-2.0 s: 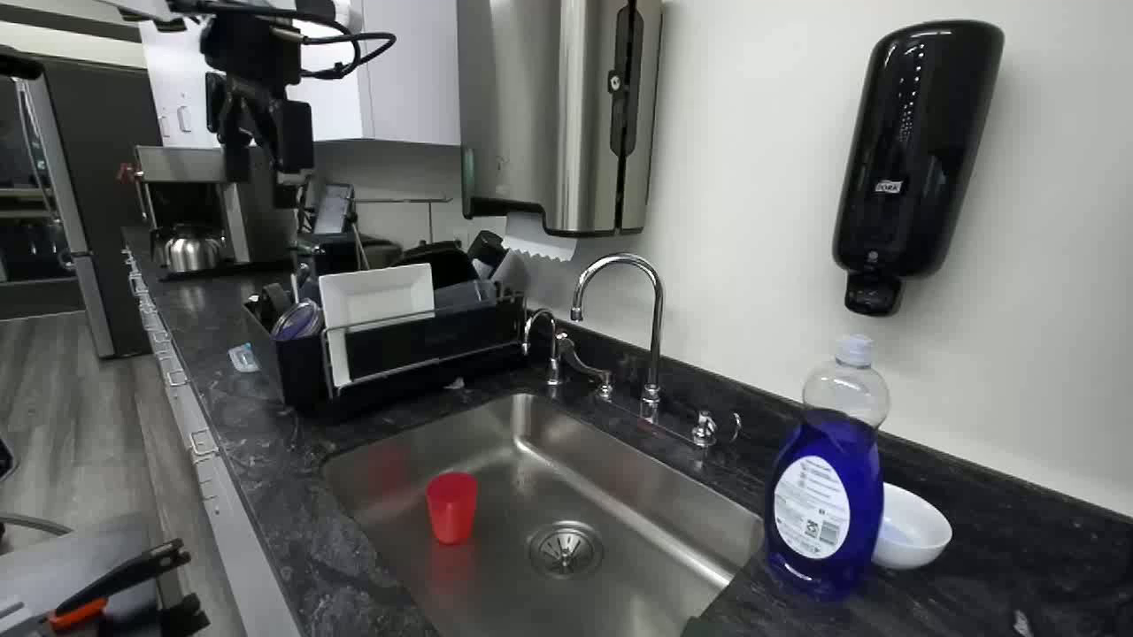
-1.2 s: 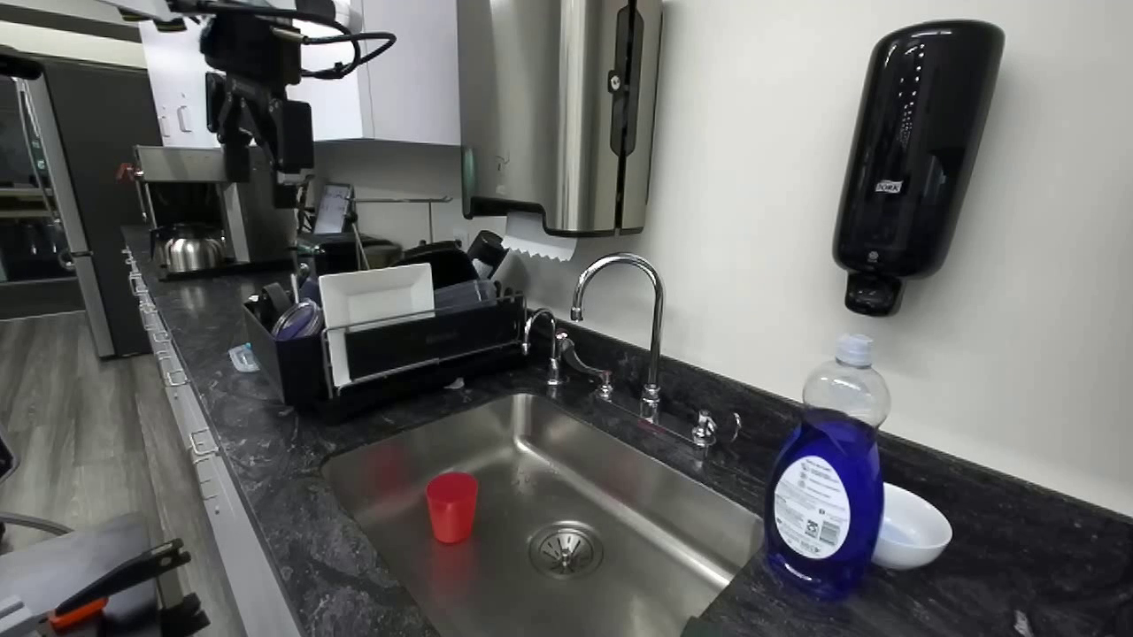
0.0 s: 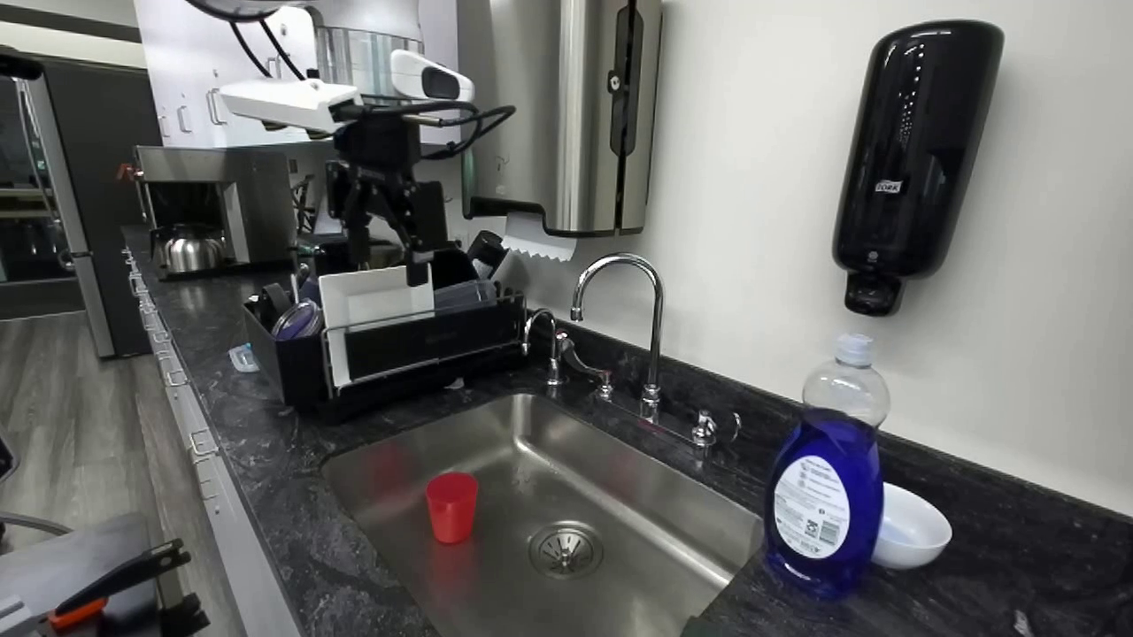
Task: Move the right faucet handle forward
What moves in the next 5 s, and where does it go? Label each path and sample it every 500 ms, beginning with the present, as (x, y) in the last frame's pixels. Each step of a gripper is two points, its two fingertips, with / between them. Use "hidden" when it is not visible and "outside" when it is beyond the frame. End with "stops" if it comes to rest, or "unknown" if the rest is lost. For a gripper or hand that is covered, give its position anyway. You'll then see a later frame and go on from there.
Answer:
gripper: (419, 281)/(365, 262) (523, 303)/(467, 291) (545, 302)/(490, 290) (544, 305)/(489, 293) (559, 344)/(501, 330) (617, 378)/(552, 367) (672, 393)/(602, 384) (718, 396)/(647, 391) (740, 380)/(669, 380) stops

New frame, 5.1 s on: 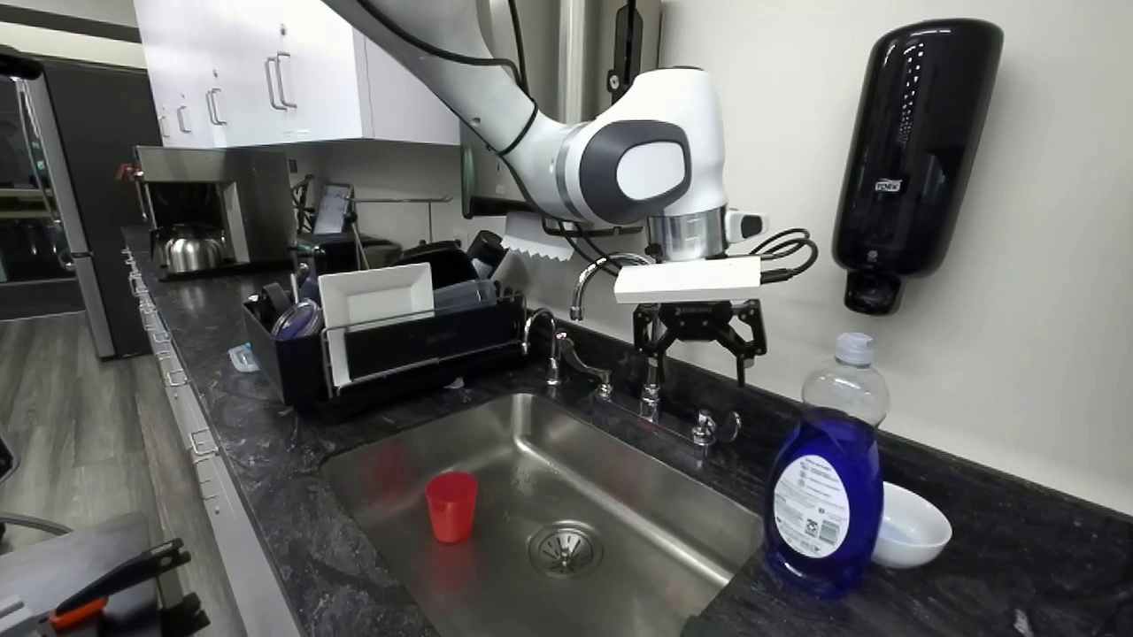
gripper: (740, 383)/(669, 382) (747, 395)/(677, 396) (753, 404)/(683, 408) (759, 411)/(690, 418) (761, 417)/(693, 424) (757, 416)/(692, 426) (756, 413)/(693, 425) (750, 419)/(687, 430) (742, 430)/(679, 439) (737, 429)/(675, 438) (729, 427)/(667, 435)

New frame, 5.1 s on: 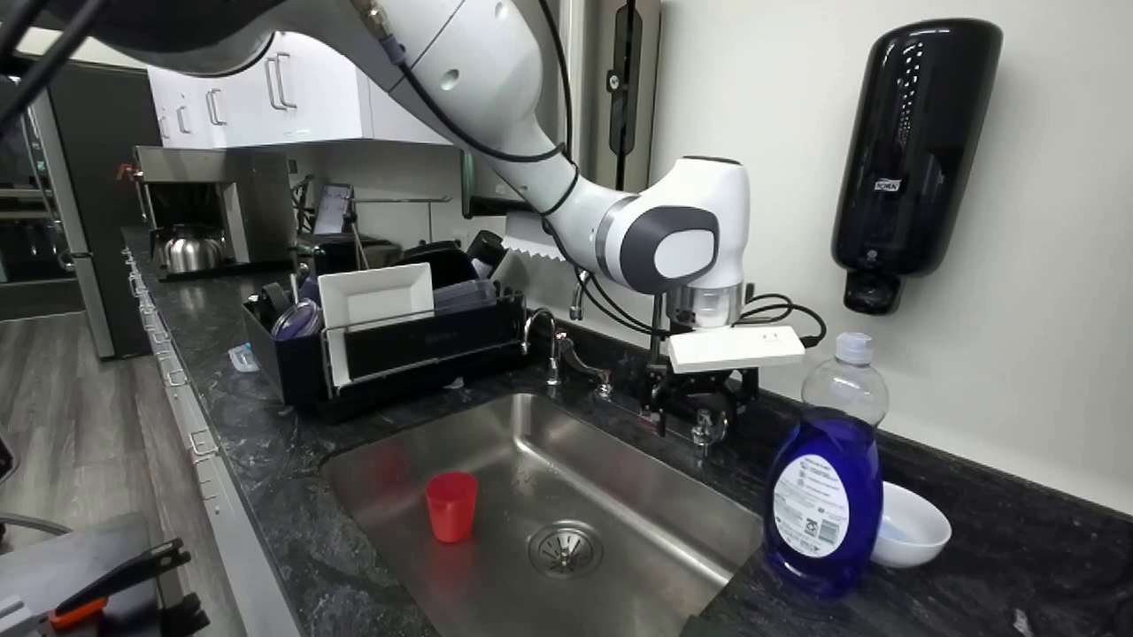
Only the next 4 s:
gripper: (727, 427)/(665, 434) (715, 426)/(653, 433) (702, 428)/(642, 434) (695, 428)/(635, 434) (691, 427)/(632, 433) (706, 412)/(643, 417) (723, 401)/(654, 403) (725, 407)/(652, 405) (722, 417)/(648, 407)

